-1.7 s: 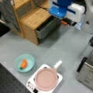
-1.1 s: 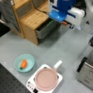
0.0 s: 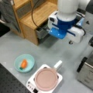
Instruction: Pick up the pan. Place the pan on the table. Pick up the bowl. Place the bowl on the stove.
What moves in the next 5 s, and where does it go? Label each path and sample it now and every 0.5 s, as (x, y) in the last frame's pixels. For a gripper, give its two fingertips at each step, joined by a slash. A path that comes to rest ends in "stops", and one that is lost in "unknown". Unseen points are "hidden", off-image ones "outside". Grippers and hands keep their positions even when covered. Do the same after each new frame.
pink pan with white handle: (47, 78) (47, 78) (47, 78) (47, 78) (47, 78) (47, 78) (47, 78) (47, 78) (47, 78) (47, 78) (49, 79)
gripper: (58, 36)/(69, 42) (58, 43)/(68, 50) (57, 47)/(68, 55) (56, 51)/(67, 58) (54, 56)/(65, 63) (52, 61)/(64, 68) (51, 64)/(63, 71) (51, 63)/(62, 70) (52, 63)/(63, 70) (53, 63)/(62, 70) (56, 66)/(59, 68)

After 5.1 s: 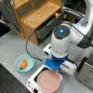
pink pan with white handle: (50, 80) (49, 80) (48, 74) (50, 65) (52, 56) (52, 55) (53, 54) (54, 53) (56, 53) (56, 54) (57, 55)
gripper: (56, 66)/(59, 68) (57, 66)/(59, 68) (56, 60)/(58, 62) (55, 52)/(58, 54) (59, 43)/(61, 45) (60, 42)/(62, 44) (60, 42)/(62, 44) (61, 41)/(63, 43) (62, 42)/(65, 44) (63, 44)/(65, 45) (63, 44)/(65, 46)

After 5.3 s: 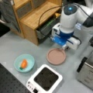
gripper: (61, 43)/(67, 47) (59, 42)/(68, 48) (59, 39)/(68, 45) (57, 34)/(67, 41) (54, 29)/(65, 36) (46, 24)/(57, 30) (33, 25)/(45, 31) (22, 30)/(34, 36) (12, 36)/(23, 41) (7, 43)/(19, 49) (8, 49)/(19, 54)

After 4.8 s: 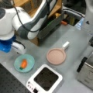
teal bowl: (24, 63) (24, 63) (24, 63) (24, 63) (24, 63) (23, 62) (23, 62) (24, 62) (27, 61) (28, 60) (34, 66)
orange toy carrot: (24, 64) (24, 64) (24, 64) (24, 64) (23, 64) (22, 63) (23, 63) (24, 64) (30, 64) (33, 63) (38, 70)
gripper: (8, 47)/(18, 52) (9, 51)/(19, 56) (11, 54)/(21, 59) (11, 56)/(21, 61) (12, 57)/(21, 61) (15, 59)/(18, 60) (16, 59)/(17, 59) (17, 59)/(18, 59) (21, 57)/(21, 57) (22, 57)/(23, 57) (26, 60)/(27, 60)

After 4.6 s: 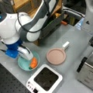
teal bowl: (29, 60) (36, 68) (43, 75) (46, 80) (46, 79) (45, 78) (46, 76) stops
orange toy carrot: (33, 63) (39, 71) (45, 79) (48, 84) (48, 83) (48, 82) (47, 80) stops
gripper: (23, 57)/(23, 57) (28, 61)/(28, 61) (37, 70)/(37, 70) (40, 74)/(41, 74) (40, 74)/(40, 74) (39, 71)/(40, 72) (40, 70)/(41, 70) (39, 65)/(45, 70) (38, 63)/(45, 70) (37, 62)/(45, 70) (39, 60)/(48, 68)

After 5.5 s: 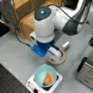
pink pan with white handle: (57, 55) (57, 55) (57, 55) (57, 55) (57, 55) (57, 55) (57, 55) (57, 55) (57, 55) (57, 54) (58, 51)
gripper: (43, 51)/(52, 59) (51, 41)/(61, 48) (56, 37)/(66, 44) (59, 37)/(69, 43) (60, 40)/(70, 46) (59, 43)/(68, 50) (59, 44)/(67, 51) (60, 45)/(67, 50) (62, 47)/(65, 49) (63, 46)/(65, 48) (63, 42)/(65, 43)

